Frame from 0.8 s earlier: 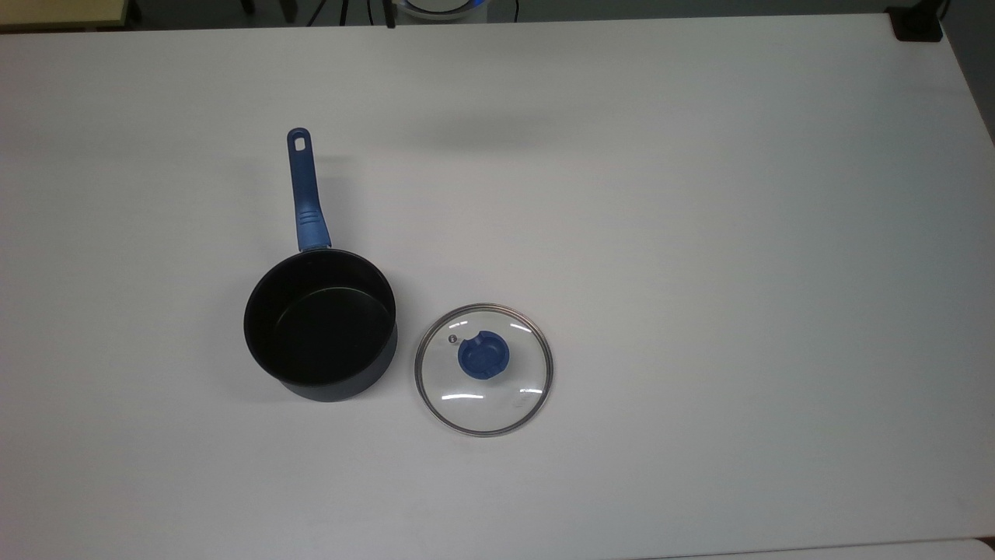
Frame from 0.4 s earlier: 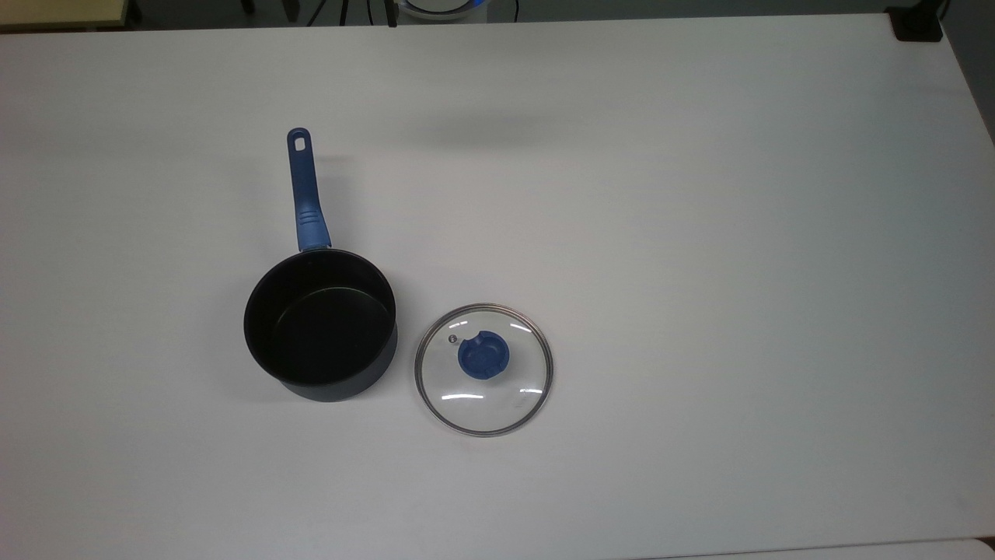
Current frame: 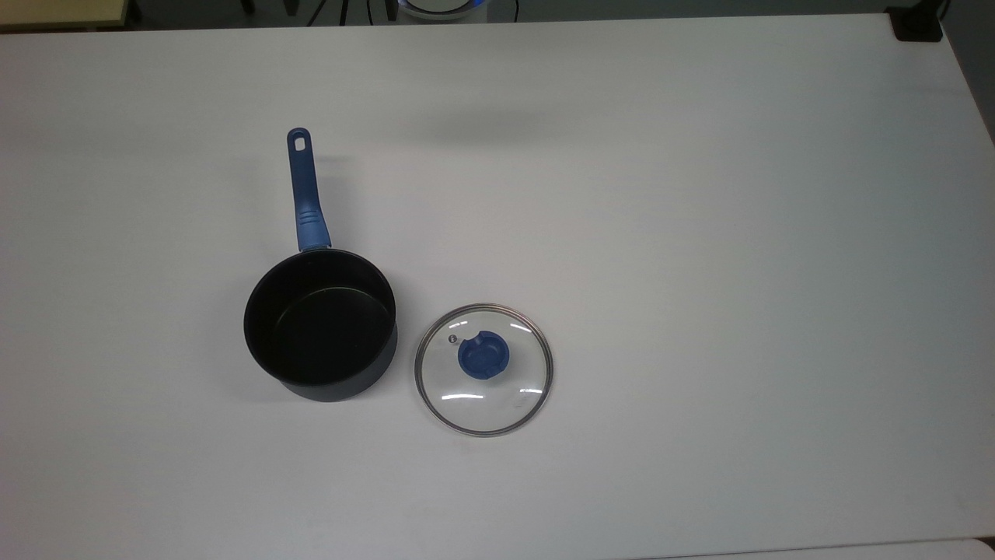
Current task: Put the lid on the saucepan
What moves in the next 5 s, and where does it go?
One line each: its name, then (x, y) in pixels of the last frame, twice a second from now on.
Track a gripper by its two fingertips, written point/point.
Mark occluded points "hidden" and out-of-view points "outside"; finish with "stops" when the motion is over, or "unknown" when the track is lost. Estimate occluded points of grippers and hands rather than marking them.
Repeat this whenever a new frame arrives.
black two-finger gripper: (292, 14)/(392, 20) (297, 20)/(396, 25) (297, 20)/(396, 24) (321, 54)/(419, 57) (380, 121)/(473, 130) (458, 230)/(538, 258) (463, 297)/(529, 340) (453, 323)/(509, 375) (450, 336)/(494, 382) (447, 342)/(488, 383) (464, 332)/(508, 371)

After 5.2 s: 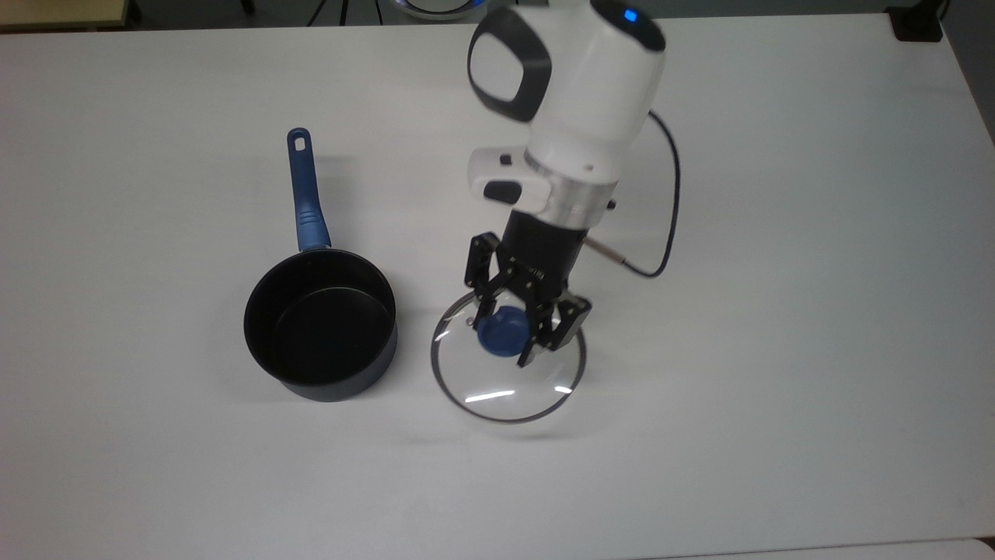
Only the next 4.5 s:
glass lid with blue knob: (508, 347) (460, 268) (356, 245) (303, 290) (291, 320) (291, 314) (304, 310) (318, 309) stops
black two-finger gripper: (476, 325)/(521, 364) (422, 252)/(476, 283) (319, 236)/(383, 252) (264, 279)/(329, 296) (252, 310)/(316, 323) (252, 305)/(316, 317) (264, 301)/(329, 314) (274, 304)/(344, 316) (258, 282)/(341, 301) (249, 102)/(343, 132)

